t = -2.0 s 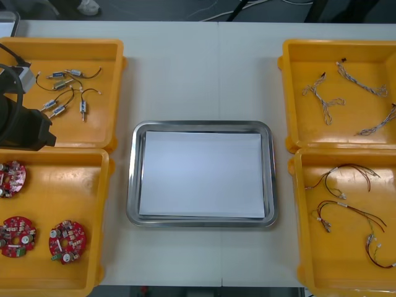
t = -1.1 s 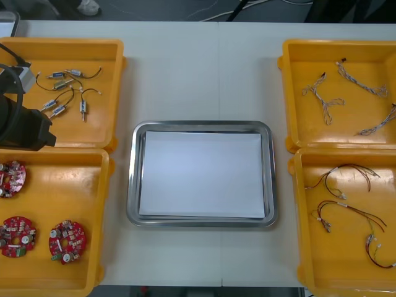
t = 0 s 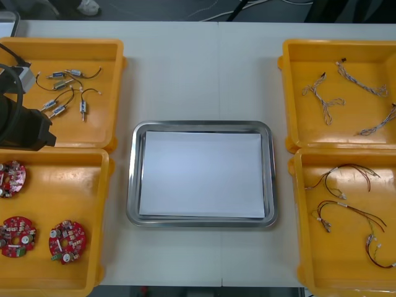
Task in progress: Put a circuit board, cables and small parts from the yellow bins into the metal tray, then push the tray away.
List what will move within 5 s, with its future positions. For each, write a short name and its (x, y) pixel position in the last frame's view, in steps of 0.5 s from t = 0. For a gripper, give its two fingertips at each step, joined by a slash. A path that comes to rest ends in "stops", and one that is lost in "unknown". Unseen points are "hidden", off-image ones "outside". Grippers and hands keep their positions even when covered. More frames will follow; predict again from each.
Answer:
robot's left gripper: (53, 142)/(29, 141) (53, 142)/(29, 141) (53, 142)/(29, 141) (59, 152)/(35, 151) (41, 154)/(18, 154) (12, 182)/outside (8, 207)/outside (6, 227)/outside (4, 236)/outside (5, 240)/outside (13, 241)/outside
robot's right gripper: outside outside outside (395, 160)/outside (369, 177)/(391, 173) (352, 182)/(369, 173) (351, 198)/(365, 185) (346, 206)/(358, 192) (339, 211)/(351, 197) (338, 216)/(350, 203) (336, 217)/(348, 204)

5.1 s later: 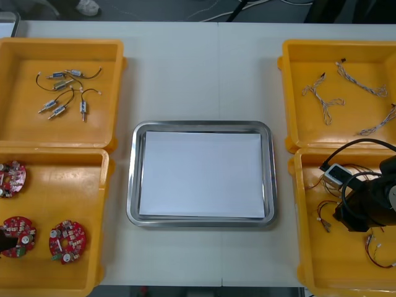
round red circuit board: (17, 237) (17, 237) (17, 237) (17, 237) (17, 237) (17, 237) (17, 237) (17, 237) (11, 226) (6, 216) (8, 192)
red and black wire harness: (348, 213) (346, 214) (347, 213) (352, 210) (359, 202) (366, 192) (358, 171) (353, 160) (341, 161) (330, 162) (324, 162)
robot's left gripper: (15, 241)/outside (19, 239)/outside (18, 245)/outside (21, 254)/outside (23, 252)/(2, 249) (28, 253)/(7, 249) (29, 254)/(9, 250) (30, 251)/(10, 247) (22, 251)/(20, 250) (19, 246)/(17, 246) (10, 213)/(8, 212)
robot's right gripper: (336, 217)/(348, 204) (341, 210)/(342, 210) (341, 209)/(341, 209) (352, 207)/(353, 207) (367, 198)/(368, 198) (378, 195)/(378, 194) (366, 172)/(366, 171) (363, 159)/(363, 159) (345, 152)/(345, 151) (332, 159)/(332, 159) (331, 160)/(331, 160)

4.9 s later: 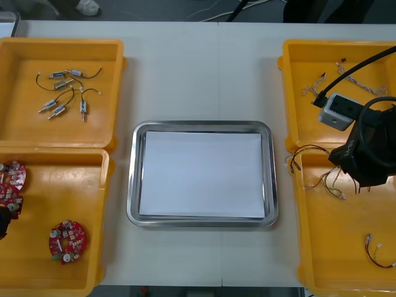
round red circuit board: (5, 203) (20, 148) (73, 137) hidden hidden hidden hidden hidden hidden hidden hidden
robot's left gripper: (7, 219)/(5, 219) (23, 166)/(21, 165) (82, 149)/(80, 149) (153, 150)/(150, 151) (164, 179)/(161, 179) (162, 197)/(160, 197) (171, 195)/(169, 195) (168, 205)/(166, 205) (168, 204)/(166, 204) (178, 204)/(157, 204) (170, 192)/(148, 195)

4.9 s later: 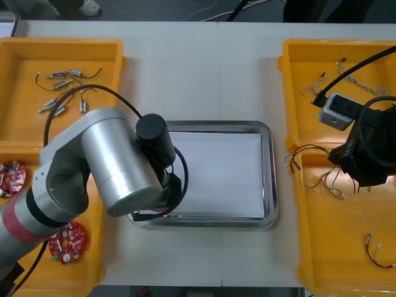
red and black wire harness: (324, 162) (324, 162) (322, 163) (301, 170) (270, 178) (251, 187) (239, 196) (234, 199) stops
robot's left gripper: (169, 199)/(147, 201) (150, 156)/(127, 161) (78, 123)/(54, 126) (52, 110)/(30, 113) (57, 91)/(36, 96) (52, 94)/(34, 87) (41, 94)/(24, 90) (37, 99)/(21, 90) (38, 103)/(22, 96) (36, 100)/(20, 93) (51, 104)/(36, 97)
robot's right gripper: (330, 160)/(331, 159) (330, 160)/(331, 159) (330, 160)/(331, 159) (309, 171)/(309, 171) (270, 175)/(270, 175) (249, 183)/(249, 182) (238, 191)/(238, 190) (226, 195)/(226, 194) (225, 202)/(226, 193) (229, 204)/(230, 184) (241, 182)/(245, 161)

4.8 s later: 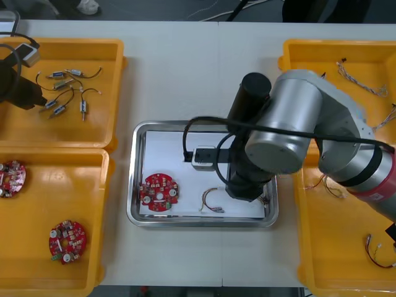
small silver actuator with lead: (53, 102) (53, 102) (53, 102) (53, 102) (55, 104) (57, 104) (52, 99) (45, 95) (41, 89) (71, 94) (110, 119)
robot's left gripper: (45, 102)/(29, 95) (54, 106)/(39, 98) (53, 106)/(38, 98) (54, 106)/(38, 98) (55, 108)/(40, 99) (53, 105)/(49, 103) (55, 106)/(51, 104) (52, 104)/(48, 101) (40, 96)/(36, 94) (81, 88)/(75, 86) (107, 127)/(101, 126)
robot's right gripper: (233, 192)/(235, 172) (247, 165)/(257, 147) (267, 128)/(286, 120) (308, 111)/(331, 112) (343, 96)/(367, 101) (358, 114)/(381, 114) (353, 96)/(373, 97) (346, 88)/(366, 87) (324, 92)/(342, 91) (311, 100)/(328, 98) (313, 100)/(320, 99)

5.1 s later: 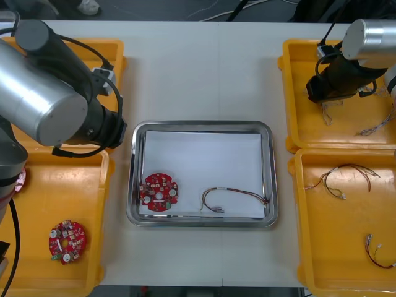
small silver actuator with lead: (116, 129) (133, 137) (142, 147) (145, 149) (148, 151) (151, 153) (151, 152) (152, 152) (153, 152) hidden hidden
twisted white cable bundle: (322, 99) (321, 97) (331, 86) (343, 86) (355, 86) (366, 87) (363, 103) (354, 121) (349, 134) (340, 141) (338, 142)
robot's left gripper: (111, 134)/(105, 133) (132, 143)/(126, 142) (141, 153)/(136, 153) (146, 152)/(141, 151) (152, 154)/(147, 154) (150, 158)/(144, 157) (149, 156)/(143, 155) (153, 157)/(148, 156) (153, 155)/(148, 154) (160, 155)/(141, 152) (162, 156)/(143, 152)
robot's right gripper: (315, 100)/(317, 99) (316, 95)/(316, 95) (328, 84)/(329, 84) (344, 78)/(344, 78) (356, 73)/(356, 73) (363, 85)/(363, 85) (360, 100)/(361, 100) (349, 120)/(350, 120) (345, 136)/(345, 136) (336, 143)/(337, 142) (332, 145)/(333, 144)

